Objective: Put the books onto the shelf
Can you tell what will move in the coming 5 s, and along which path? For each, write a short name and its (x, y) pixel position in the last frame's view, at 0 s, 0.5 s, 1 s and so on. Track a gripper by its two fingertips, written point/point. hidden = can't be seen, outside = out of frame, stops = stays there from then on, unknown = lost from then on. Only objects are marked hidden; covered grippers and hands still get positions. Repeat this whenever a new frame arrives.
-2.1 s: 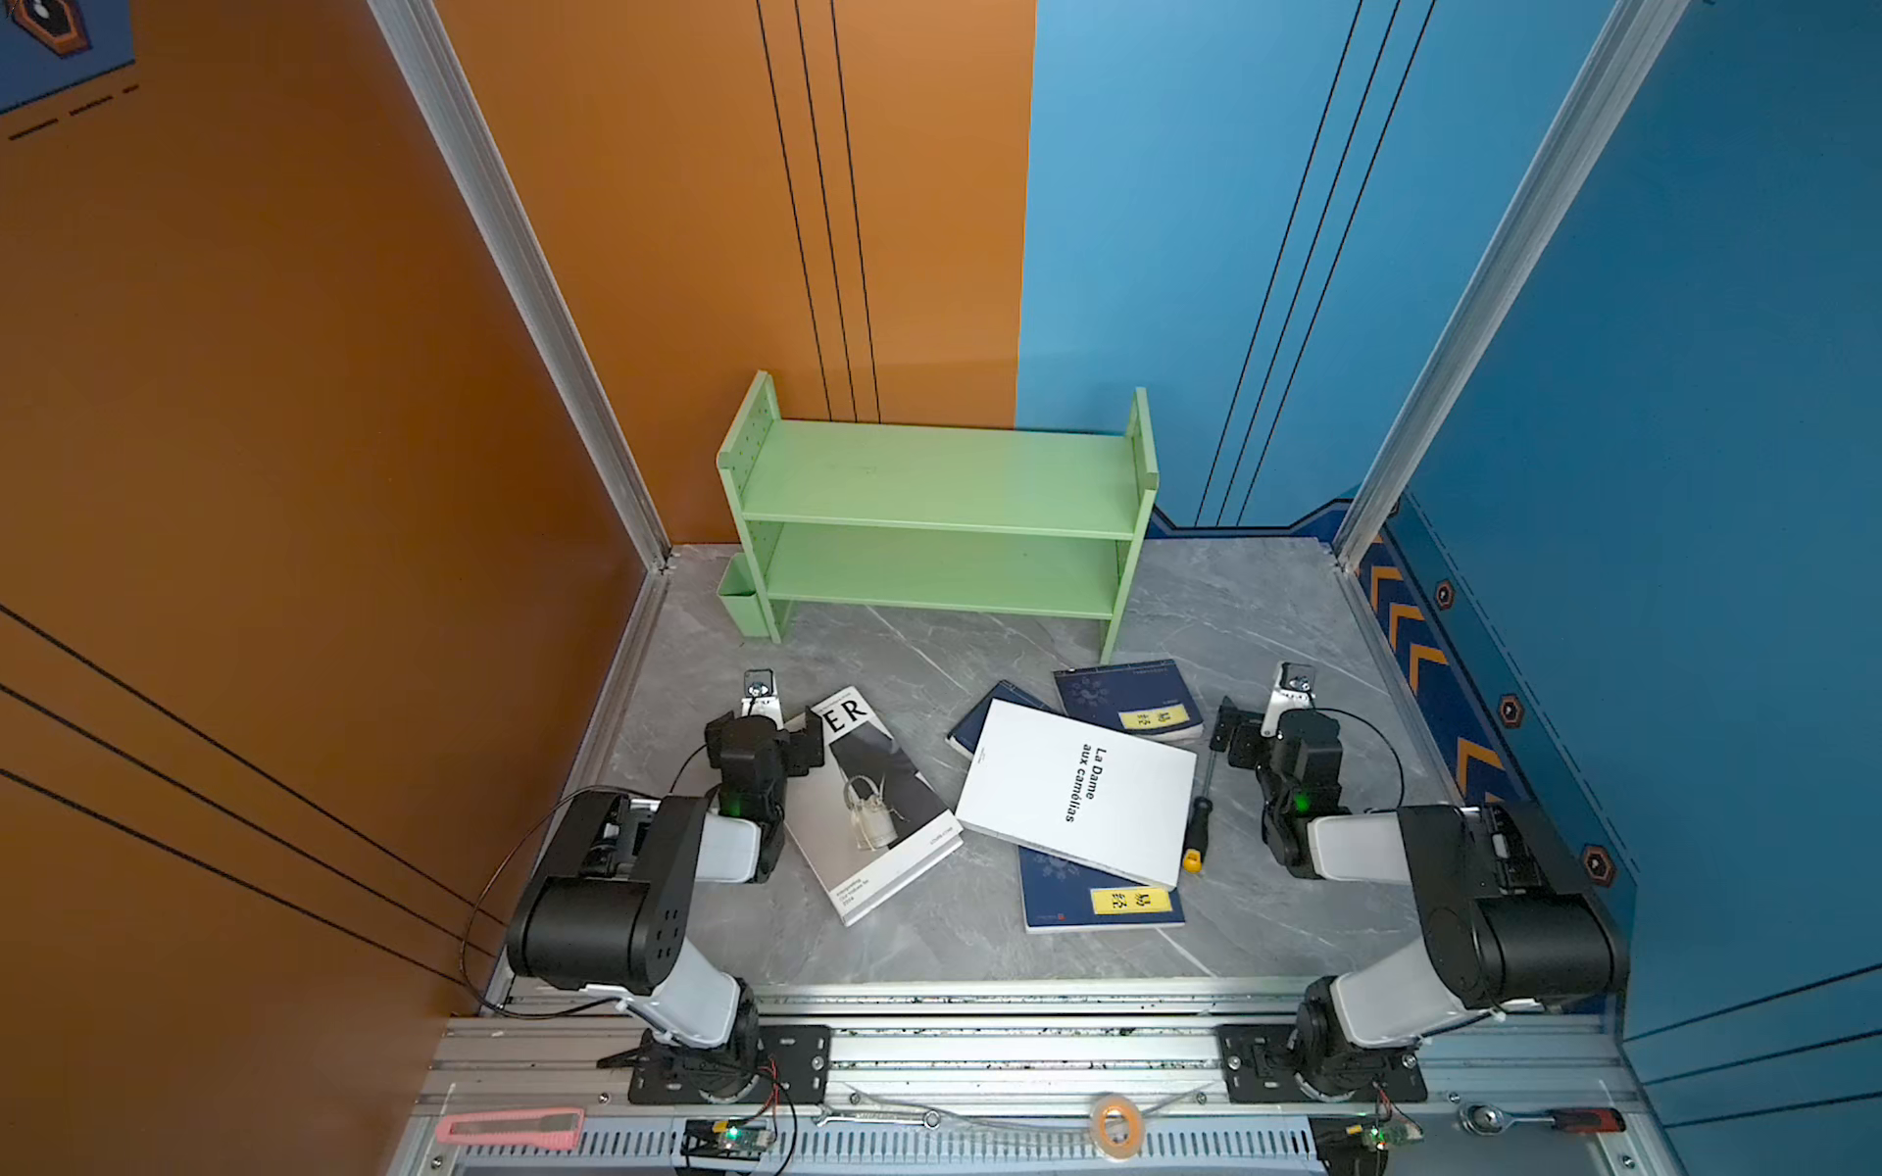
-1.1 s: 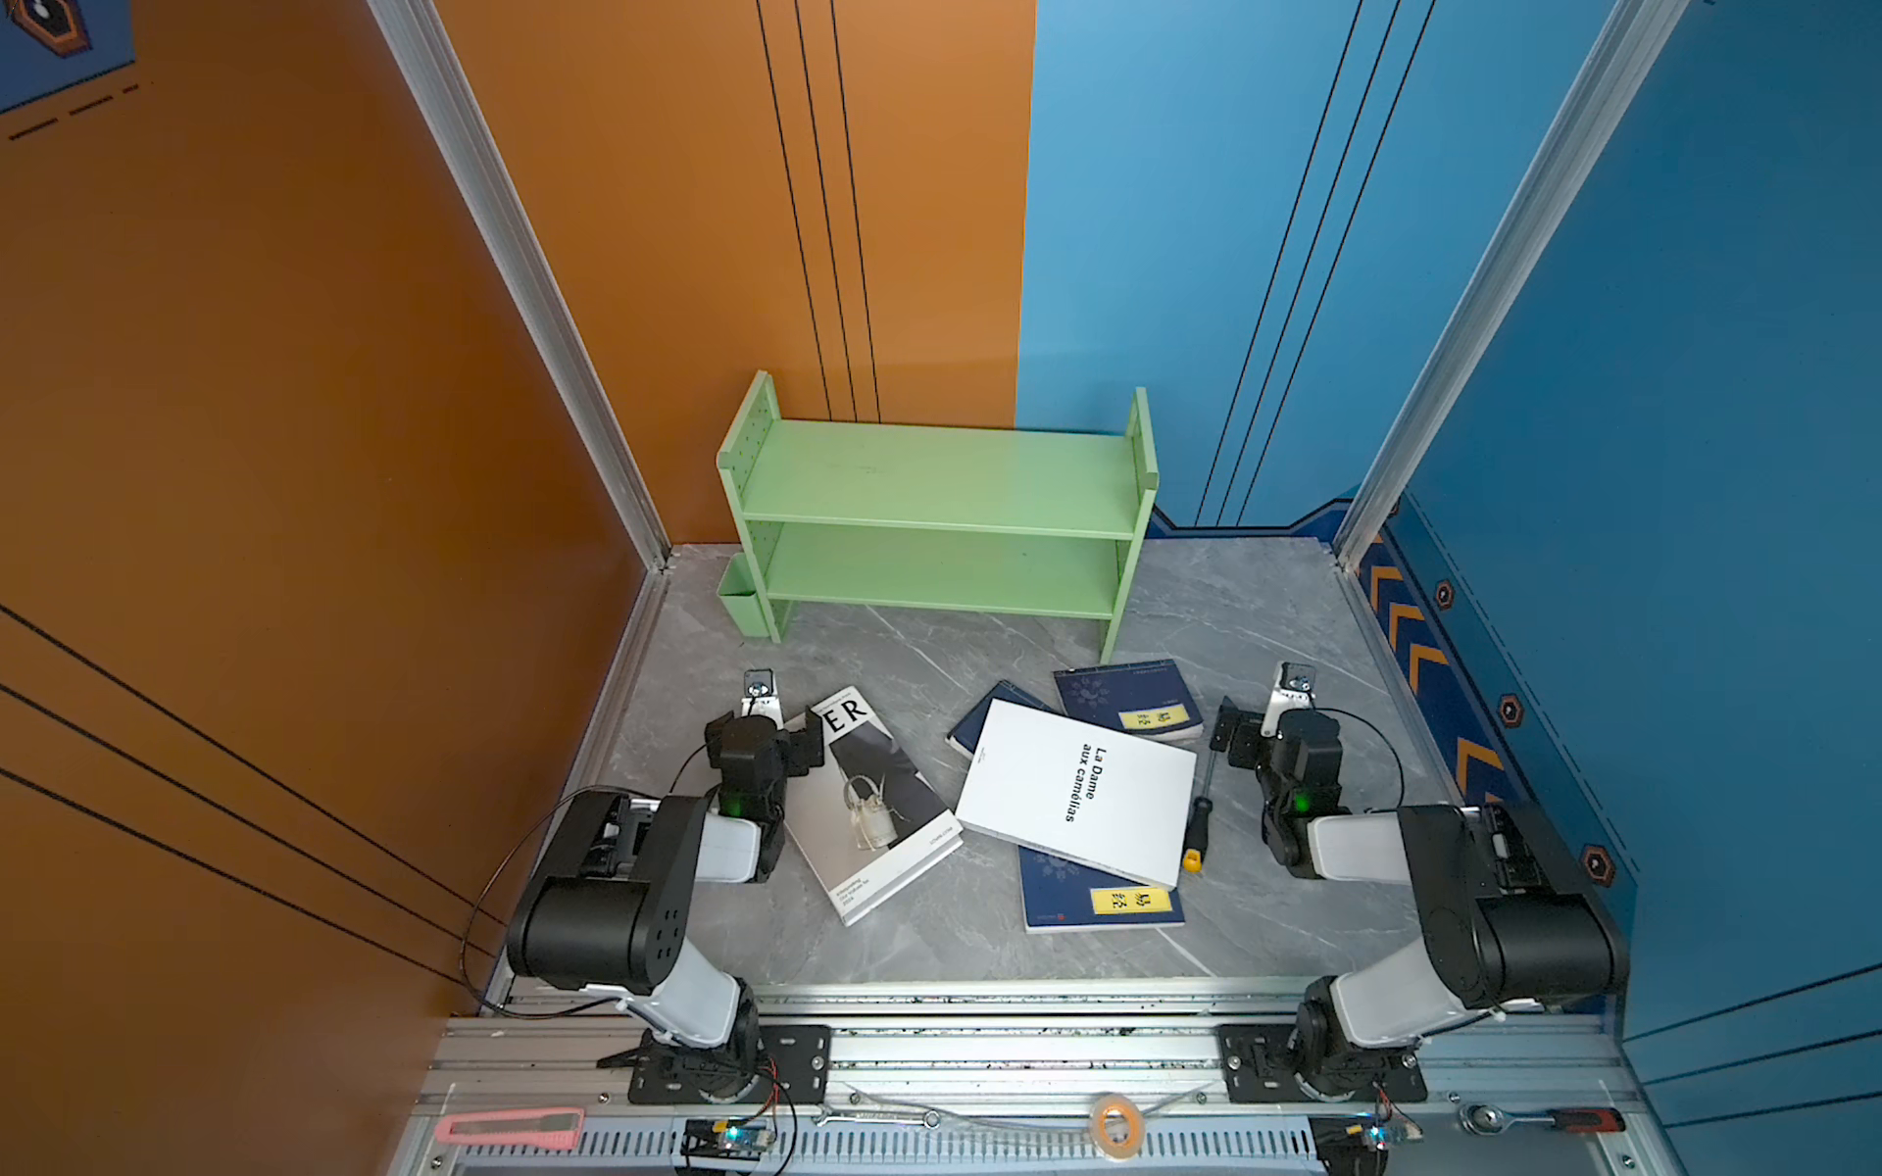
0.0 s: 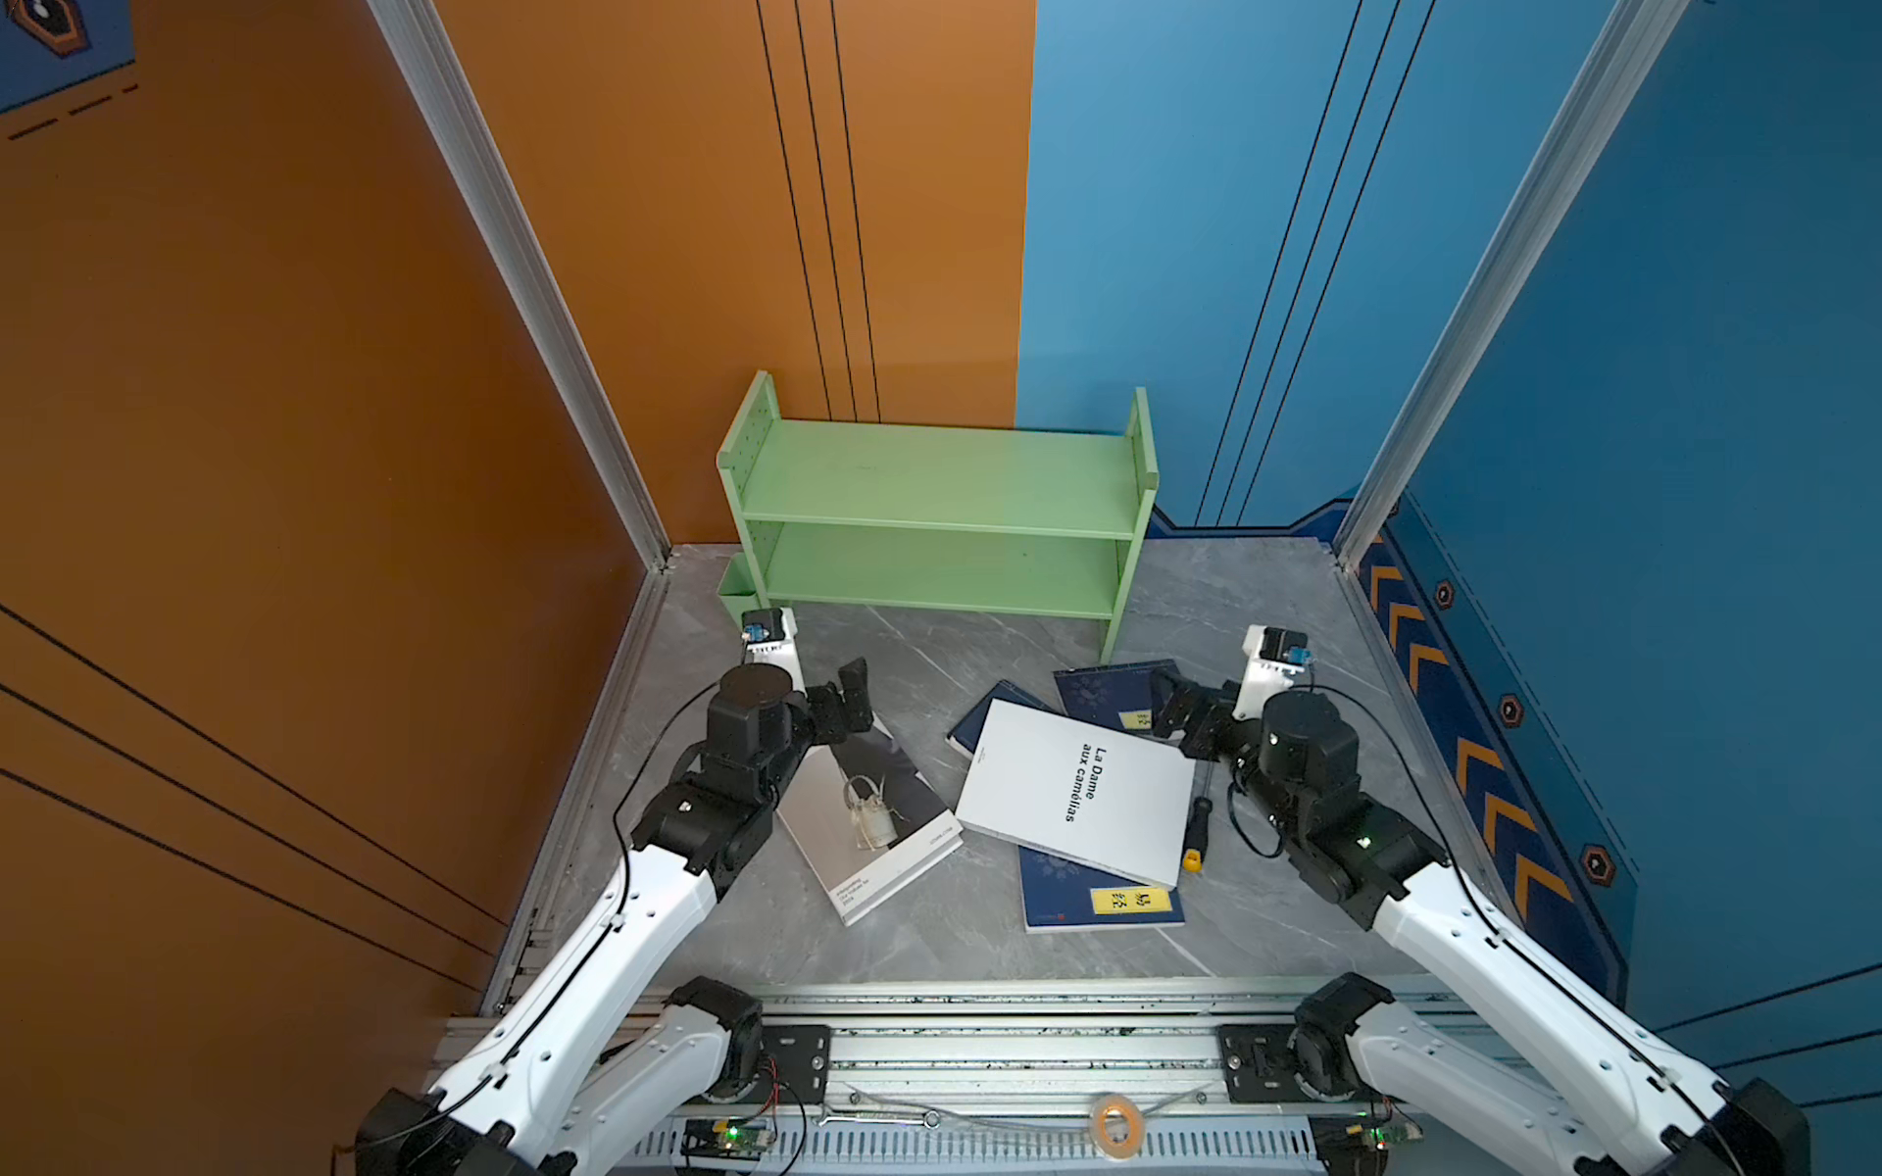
LOVER book: (856, 800) (856, 800) (856, 800) (856, 800) (856, 800) (850, 779) (842, 757) (779, 803) stops
robot's left gripper: (786, 673)/(862, 665) (870, 761)/(935, 748) (781, 819)/(842, 773) (779, 867)/(838, 817) (799, 870)/(852, 820) (817, 831)/(864, 783) (839, 724)/(877, 684) (842, 726)/(889, 688) (692, 837)/(744, 776) (688, 876)/(731, 807) (725, 858)/(764, 793)
robot's right gripper: (1152, 673)/(1222, 686) (1006, 754)/(1076, 764) (985, 760)/(1045, 786) (860, 750)/(923, 754) (860, 768)/(920, 767) (852, 737)/(907, 751) (846, 705)/(892, 735) (843, 724)/(899, 747) (817, 735)/(878, 740) (820, 770)/(861, 771) (815, 773)/(845, 776)

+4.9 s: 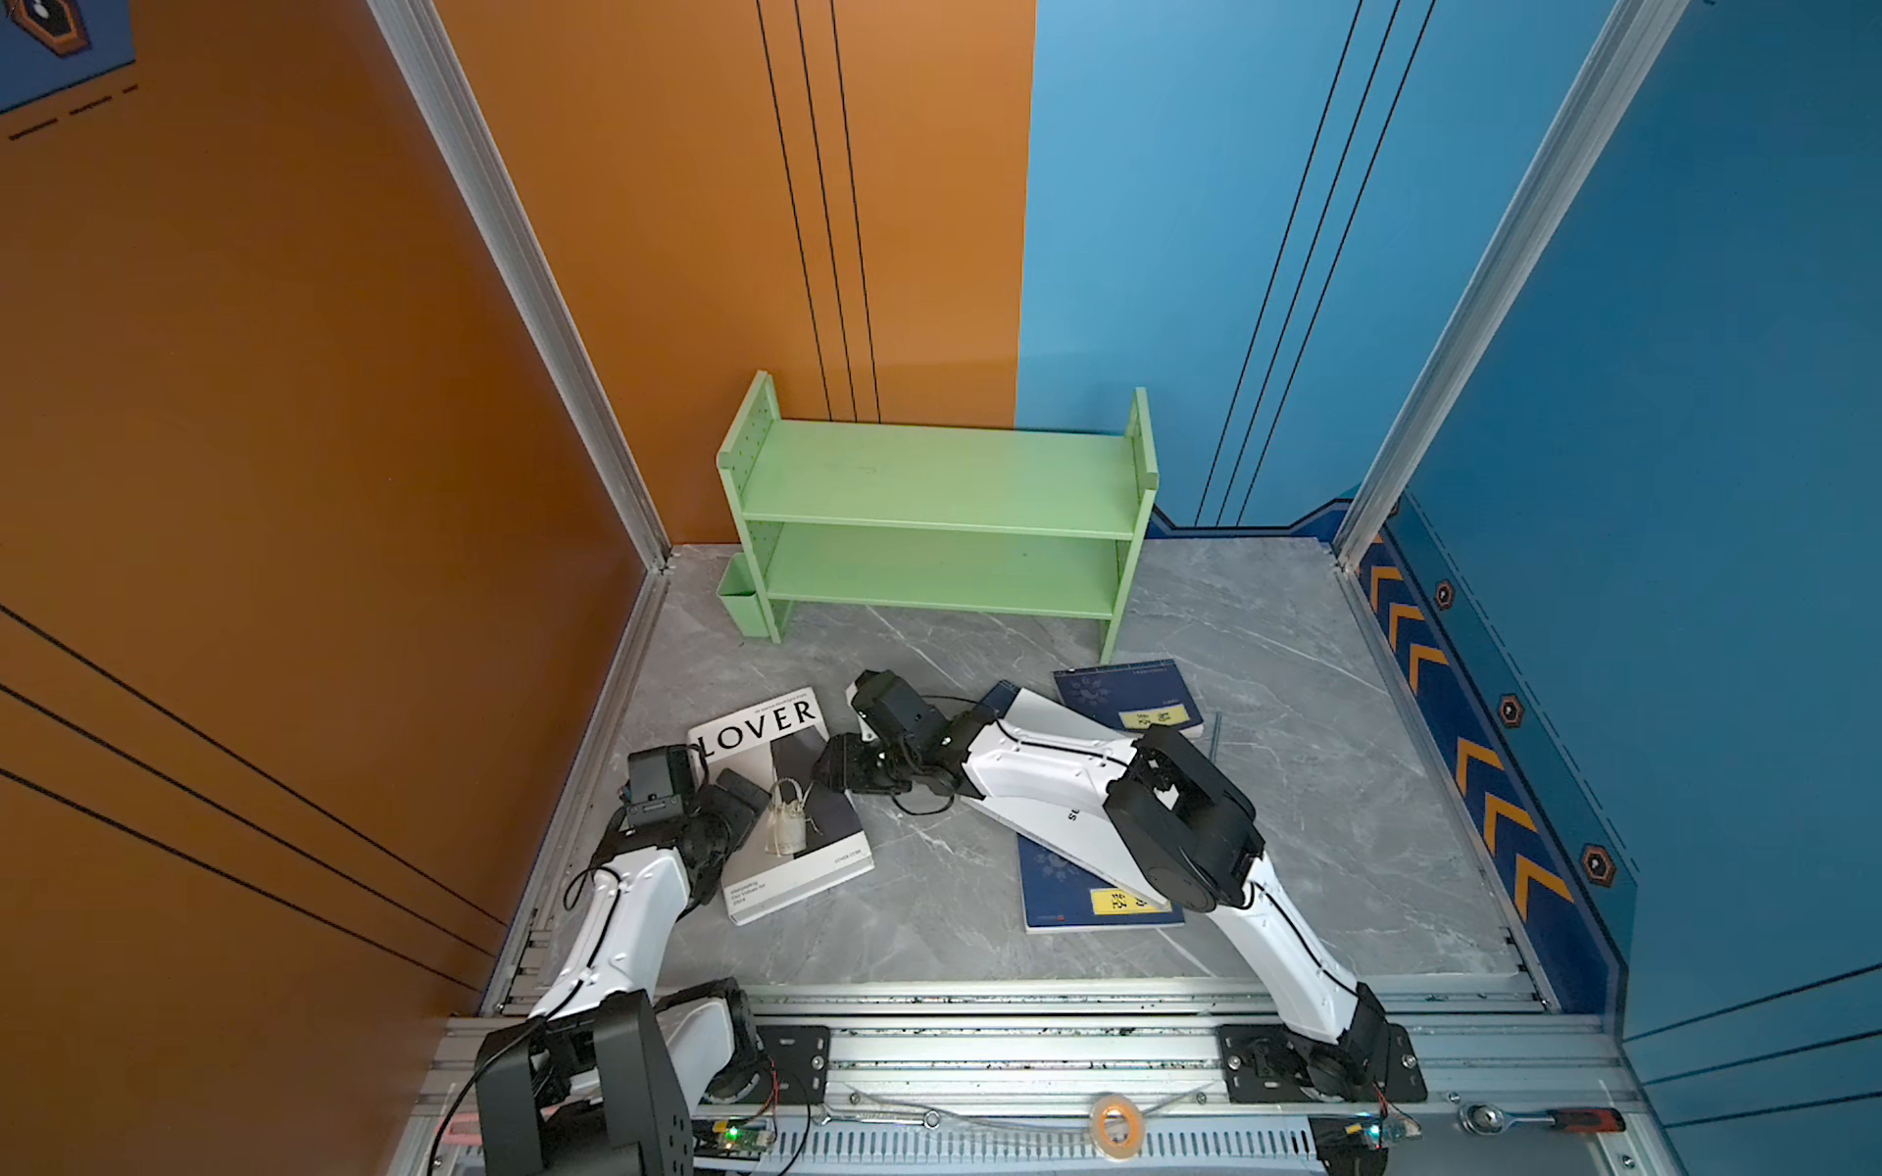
LOVER book: (779, 803) (782, 788) (800, 764) (856, 761) (862, 767) (844, 797) (844, 806) (850, 803) (853, 800) (851, 783) (855, 770)
robot's left gripper: (719, 863)/(759, 797) (732, 851)/(769, 787) (754, 827)/(789, 766) (781, 802)/(816, 745) (756, 764)/(788, 703) (778, 789)/(804, 720) (788, 804)/(813, 745) (800, 812)/(823, 769) (802, 804)/(818, 775) (802, 778)/(818, 749) (813, 772)/(829, 744)
robot's right gripper: (813, 773)/(847, 775) (825, 756)/(837, 758) (846, 736)/(848, 736) (870, 726)/(873, 725) (837, 741)/(839, 739) (815, 790)/(817, 787) (802, 812)/(803, 809) (807, 832)/(834, 783) (884, 738)/(940, 697) (901, 825)/(959, 755) (890, 855)/(938, 772)

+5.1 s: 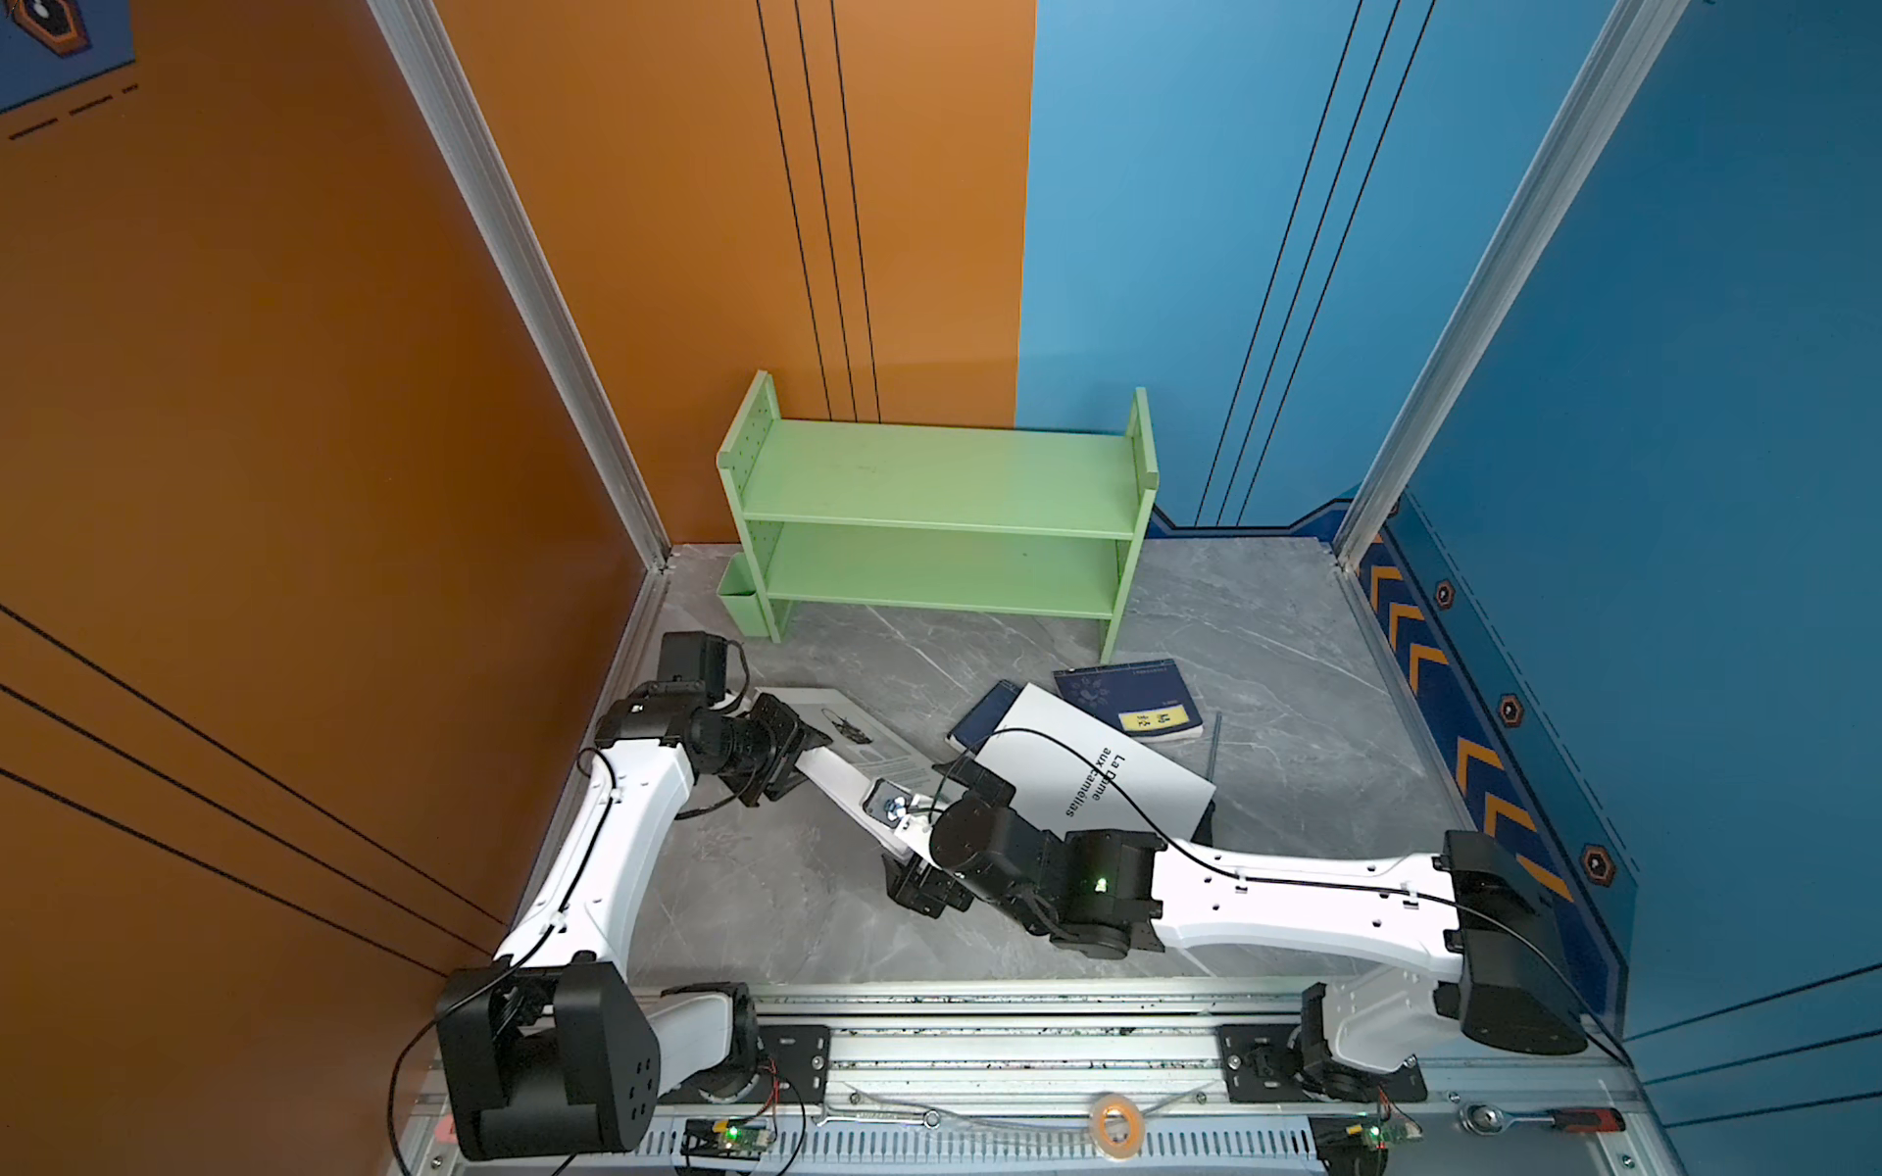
LOVER book: (856, 767) (856, 747) (859, 731) (865, 725) (884, 691) (913, 596) (905, 509) (899, 496) (898, 489) (902, 470) (922, 439)
robot's left gripper: (813, 770)/(829, 742) (820, 754)/(836, 726) (825, 743)/(841, 715) (822, 740)/(844, 704) (769, 680)/(801, 632) (771, 585)/(793, 550) (866, 567)/(882, 554) (875, 539)/(882, 537) (874, 533)/(876, 525) (874, 513)/(878, 495) (917, 474)/(927, 451)
robot's right gripper: (888, 855)/(936, 772) (883, 837)/(930, 761) (886, 809)/(927, 752) (889, 793)/(911, 761) (918, 742)/(946, 718) (989, 616)/(1009, 610) (995, 536)/(994, 547) (1003, 515)/(996, 531) (1004, 508)/(996, 525) (1068, 470)/(1076, 503) (1212, 484)/(1240, 518)

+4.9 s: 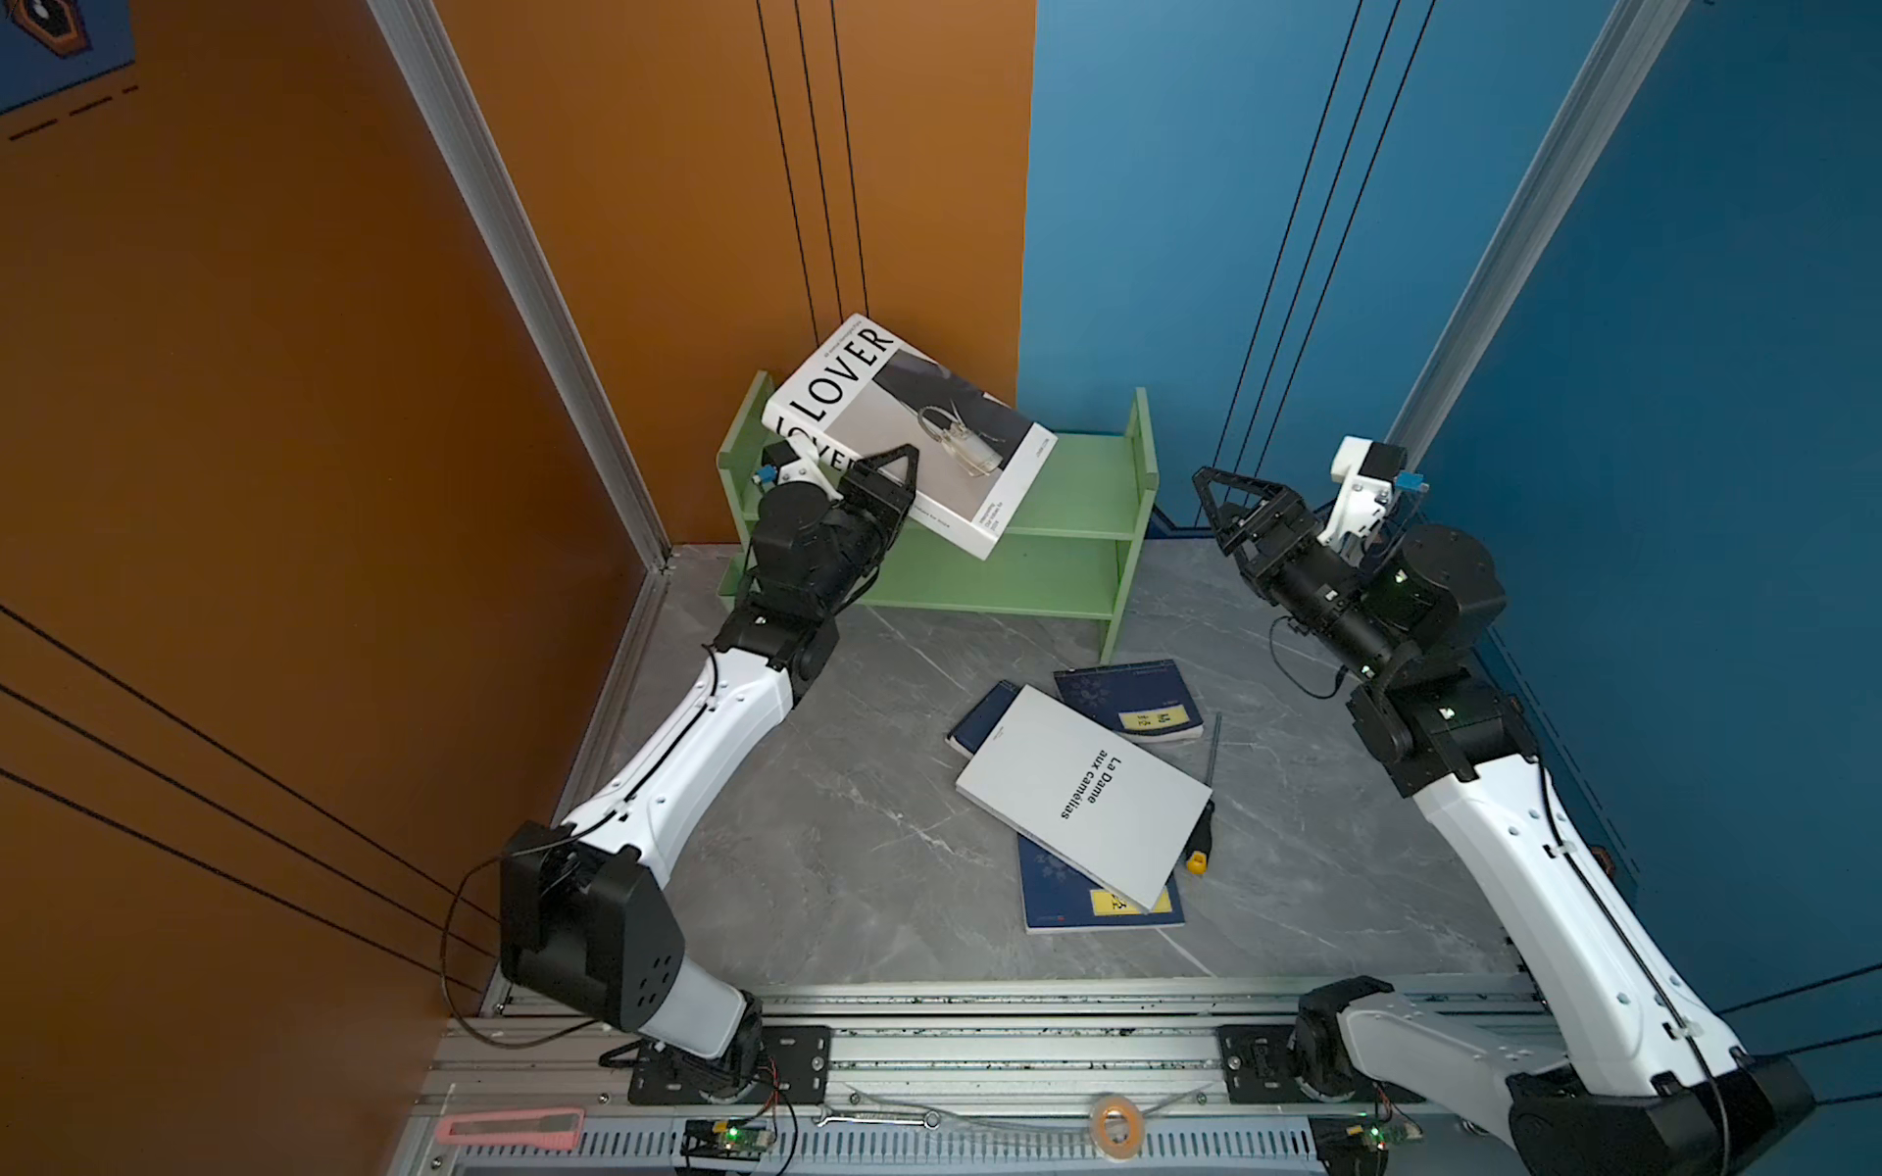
LOVER book: (909, 435) (976, 453) (1012, 450) (1020, 470) stops
robot's left gripper: (905, 473)/(914, 450) (981, 486)/(992, 464) (1017, 484)/(1027, 461) (1027, 507)/(1052, 464) (1027, 534)/(1060, 476) (1023, 551)/(1055, 489) (978, 513)/(1021, 466) (881, 496)/(933, 467) (909, 494)/(952, 468) stops
robot's right gripper: (1199, 474)/(1221, 508) (1253, 529)/(1291, 565) (1271, 554)/(1312, 593) (1295, 565)/(1335, 609) (1290, 570)/(1327, 614) (1264, 565)/(1302, 612) (1237, 564)/(1283, 608) (1156, 534)/(1223, 566) (1125, 487)/(1193, 515) (1128, 481)/(1192, 510) (1130, 519)/(1194, 537)

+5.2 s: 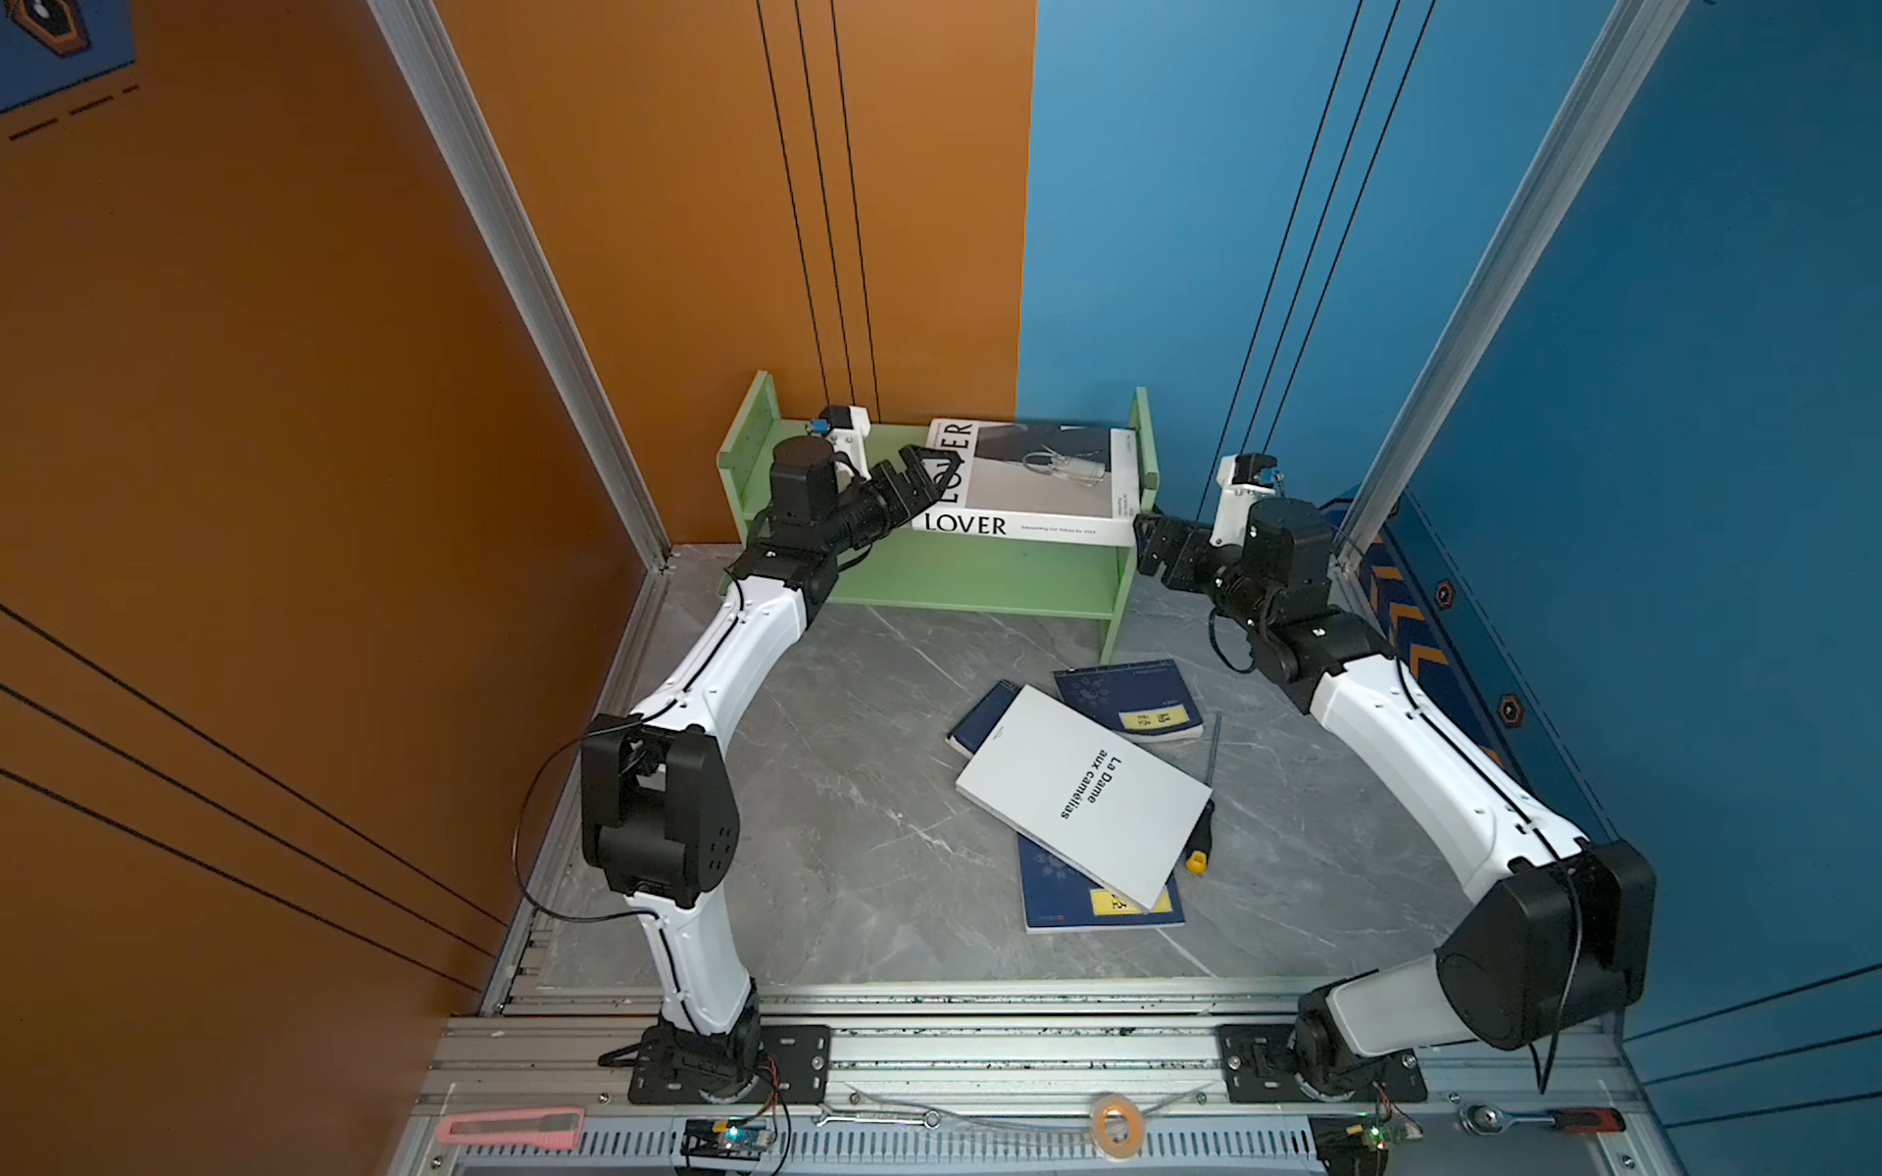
robot's left gripper: (920, 488)/(959, 459) (920, 482)/(956, 450) (920, 482)/(955, 450) (921, 483)/(956, 451) (921, 483)/(956, 451) (893, 496)/(932, 463) (904, 618)/(951, 599) (929, 791)/(982, 772) (953, 796)/(1000, 777) (984, 787)/(1014, 766) (995, 776)/(1004, 758)
robot's right gripper: (1136, 521)/(1199, 532) (1118, 544)/(1169, 543) (1128, 542)/(1164, 542) (1135, 534)/(1166, 535) (1135, 532)/(1166, 534) (1142, 535)/(1186, 538) (1140, 627)/(1205, 639) (1149, 709)/(1212, 742) (1160, 747)/(1222, 786) (1139, 770)/(1197, 805) (1140, 761)/(1197, 796)

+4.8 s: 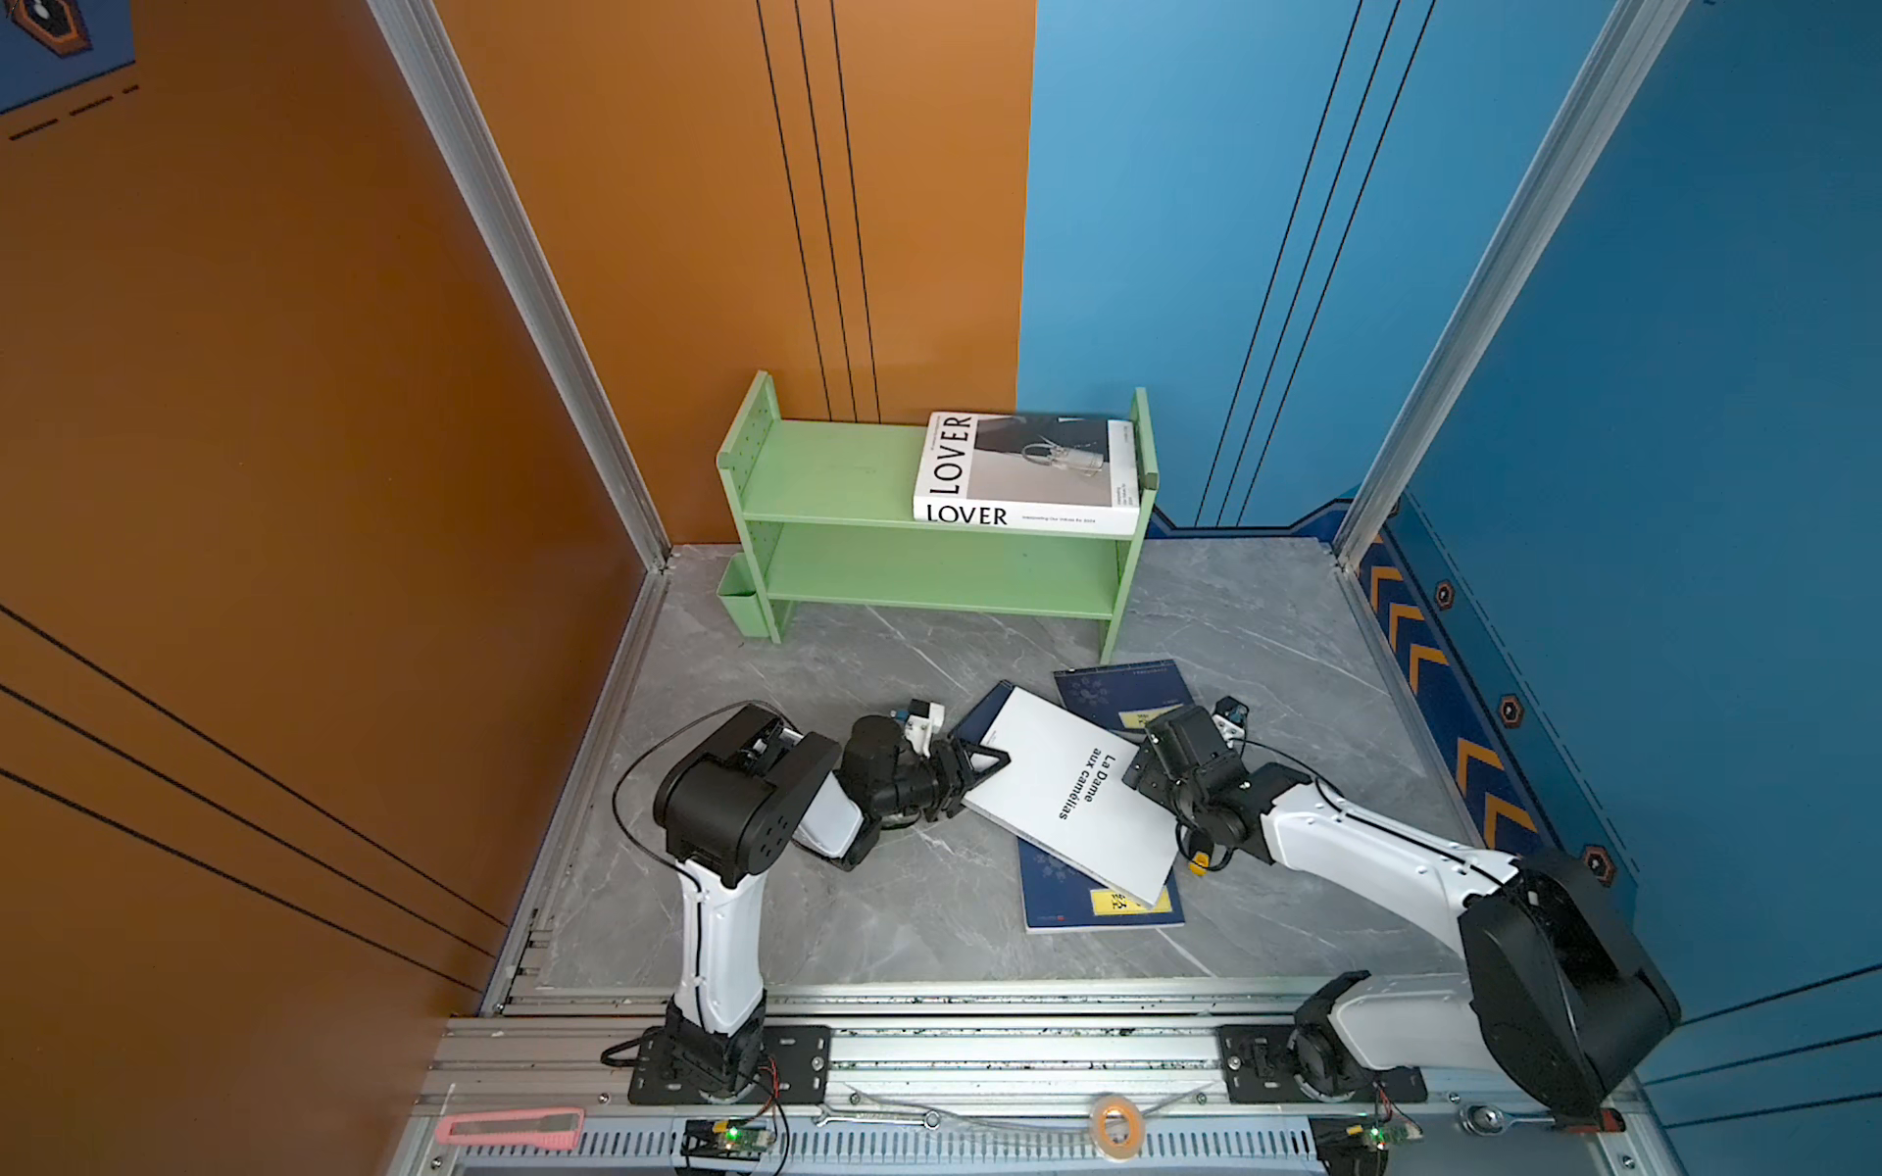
white La Dame aux camélias book: (1076, 794) (1073, 788) (1070, 761) (1029, 624) (985, 463) (991, 412) (1012, 413) (1021, 417) (1026, 420) (1023, 445) (1020, 456)
robot's left gripper: (994, 779)/(1007, 759) (999, 764)/(1003, 755) (984, 731)/(987, 723) (909, 642)/(916, 635) (867, 443)/(871, 434) (894, 406)/(897, 393) (933, 408)/(936, 396) (944, 417)/(947, 404) (944, 420)/(948, 406) (935, 460)/(950, 422) (871, 457)/(892, 423)
robot's right gripper: (1139, 761)/(1196, 796) (1143, 757)/(1201, 792) (1189, 699)/(1245, 742) (1236, 645)/(1295, 687) (1214, 542)/(1280, 580) (1171, 423)/(1243, 457) (1126, 414)/(1195, 445) (1131, 420)/(1200, 451) (1121, 434)/(1188, 465) (1118, 457)/(1184, 484) (1124, 460)/(1192, 487)

